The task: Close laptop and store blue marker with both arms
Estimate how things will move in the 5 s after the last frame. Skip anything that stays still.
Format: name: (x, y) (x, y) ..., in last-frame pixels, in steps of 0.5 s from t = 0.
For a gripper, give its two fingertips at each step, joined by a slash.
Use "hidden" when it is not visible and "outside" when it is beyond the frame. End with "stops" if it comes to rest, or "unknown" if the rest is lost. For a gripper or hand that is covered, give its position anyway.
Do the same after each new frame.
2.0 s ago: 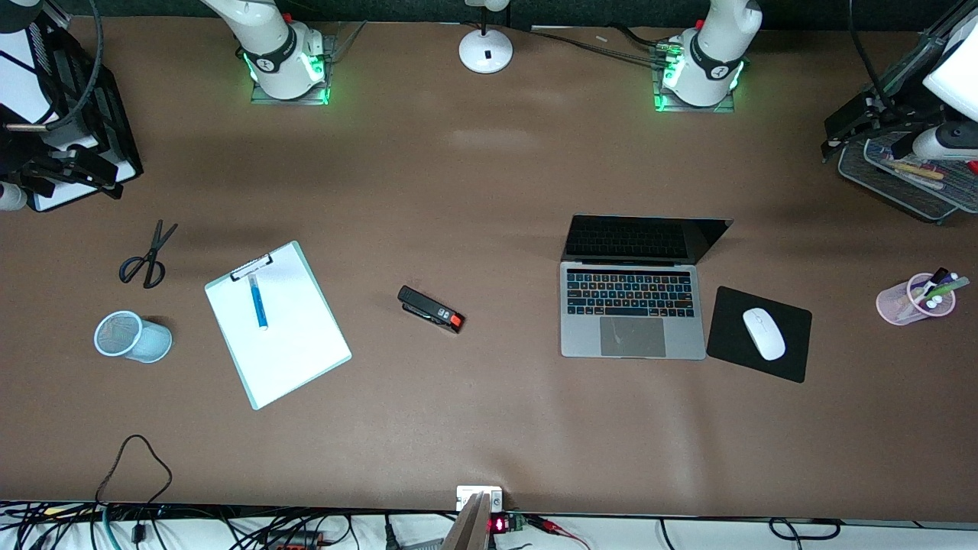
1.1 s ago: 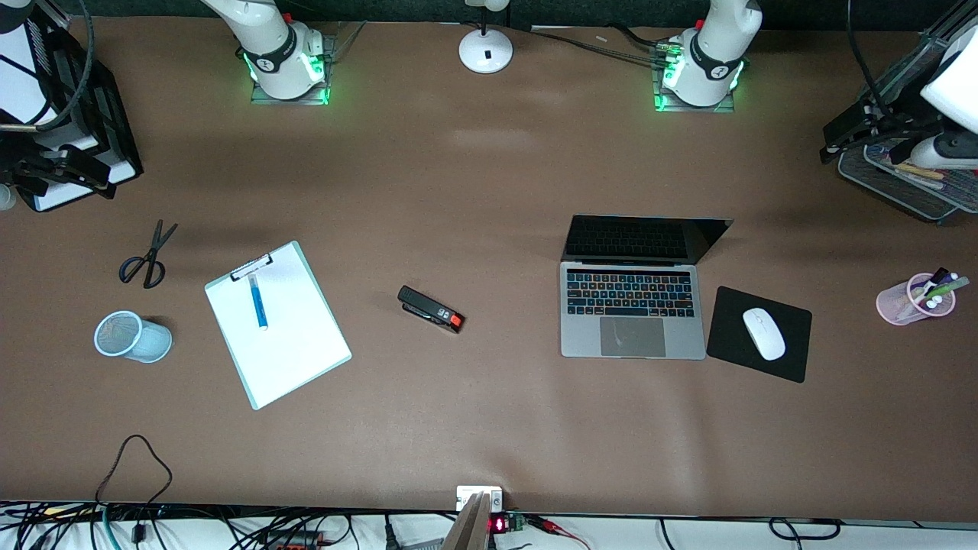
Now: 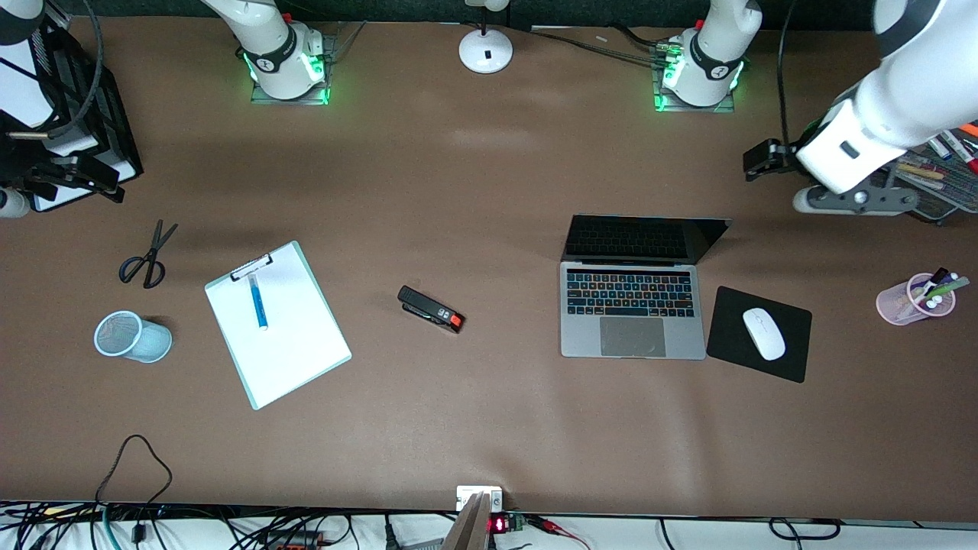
robot's left gripper: (750, 175)/(809, 176) (713, 179)/(769, 178) (701, 169)/(756, 168) (691, 164)/(744, 163) (674, 160)/(726, 160) (660, 166)/(709, 167) (647, 185)/(694, 186) (637, 200)/(684, 201) (633, 209)/(679, 210) (628, 224)/(674, 225) (622, 241)/(667, 242)
robot's right gripper: (56, 196)/(118, 197) (83, 216)/(141, 217) (127, 250)/(181, 248) (171, 280)/(220, 277) (205, 300)/(249, 295) (219, 314)/(261, 308) (233, 322)/(274, 314) (227, 334)/(266, 322) (237, 338)/(275, 324) (242, 331)/(276, 316) (246, 330)/(271, 318)

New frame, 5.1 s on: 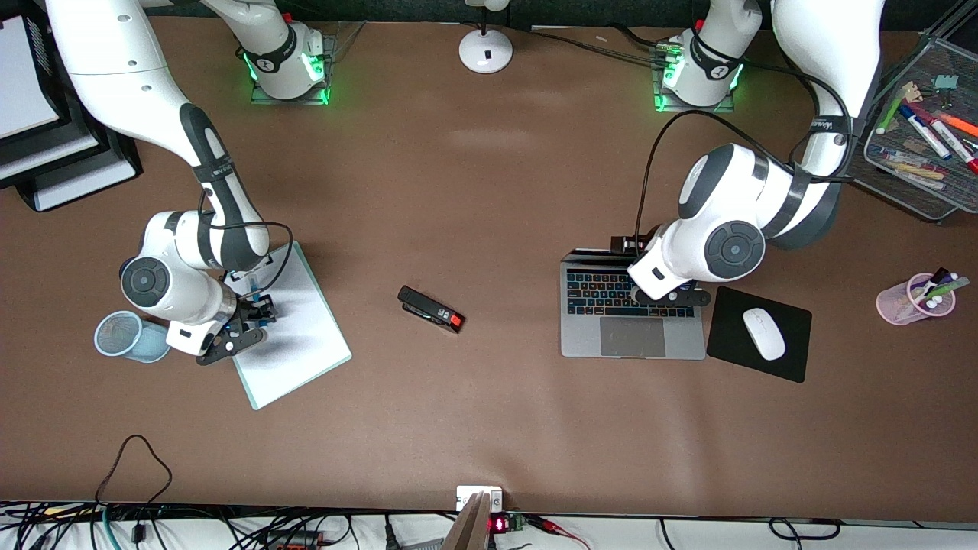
blue marker: (258, 301) (258, 301) (258, 301) (257, 302) (243, 305) (207, 312) (170, 319) (145, 322) (148, 314) (147, 303) (140, 298)
robot's left gripper: (621, 244)/(666, 245) (614, 262)/(658, 262) (611, 272)/(655, 273) (609, 278)/(652, 278) (605, 289)/(647, 289) (602, 297)/(643, 297) (597, 309)/(638, 308) (595, 313)/(634, 312) (587, 309)/(626, 309) (586, 313)/(625, 313) (599, 328)/(639, 327)
robot's right gripper: (246, 329)/(271, 319) (249, 328)/(269, 319) (253, 325)/(267, 319) (257, 324)/(264, 321) (247, 332)/(255, 329) (214, 334)/(223, 330) (171, 336)/(180, 329) (152, 339)/(159, 330) (158, 321)/(162, 312) (159, 306)/(160, 297) (151, 298)/(152, 290)

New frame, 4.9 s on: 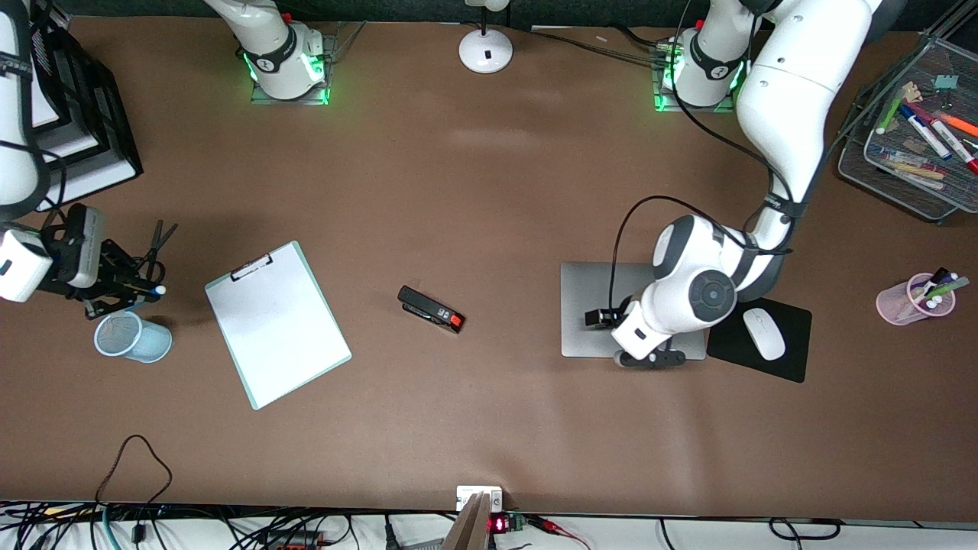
blue marker: (142, 298) (132, 299) (122, 301) (121, 302) (122, 304) (122, 305) (119, 308) (122, 311) (121, 314) stops
robot's left gripper: (592, 323)/(631, 322) (640, 332)/(682, 327) (701, 326)/(747, 318) (772, 300)/(827, 289) (835, 257)/(901, 252) (832, 193)/(899, 193) (824, 159)/(893, 160) (821, 148)/(890, 150) stops
robot's right gripper: (156, 298)/(156, 290) (147, 298)/(147, 290) (136, 296)/(136, 288) (146, 291)/(145, 283) (135, 285)/(134, 277) (134, 295)/(133, 287) (126, 296)/(126, 289) (132, 300)/(131, 293) (136, 302)/(136, 295) (127, 305)/(126, 298) (128, 308)/(128, 301)

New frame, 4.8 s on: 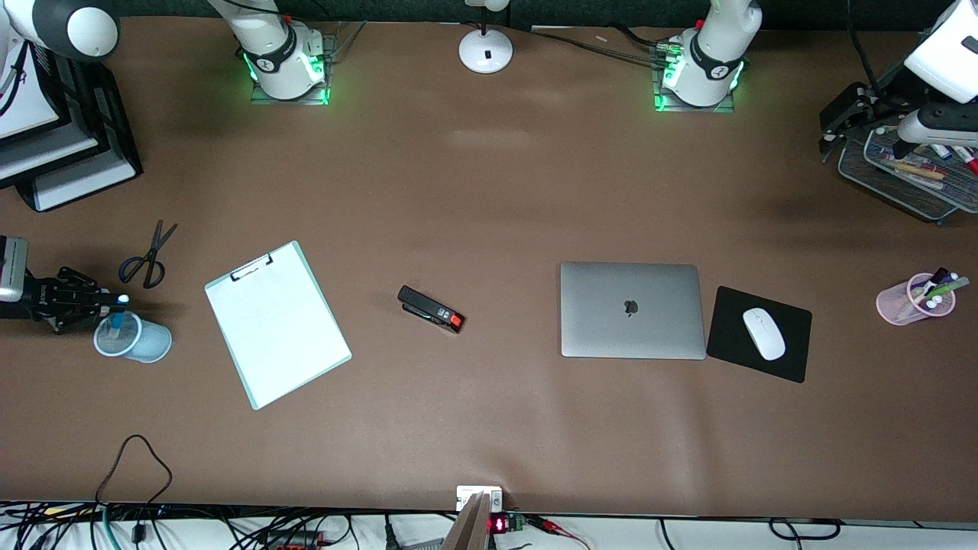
blue marker: (116, 318) (121, 325) (128, 339) stops
robot's left gripper: (822, 149)/(892, 153) (816, 152)/(884, 157) (810, 159)/(877, 165) stops
robot's right gripper: (128, 307)/(127, 300) (133, 312)/(132, 305) (130, 323)/(131, 301) (85, 329)/(92, 284) (68, 313)/(79, 262) (83, 305)/(98, 254) (78, 294)/(103, 247) (77, 277)/(115, 242) (108, 260)/(156, 239) (91, 225)/(147, 220) (26, 195)/(89, 196)

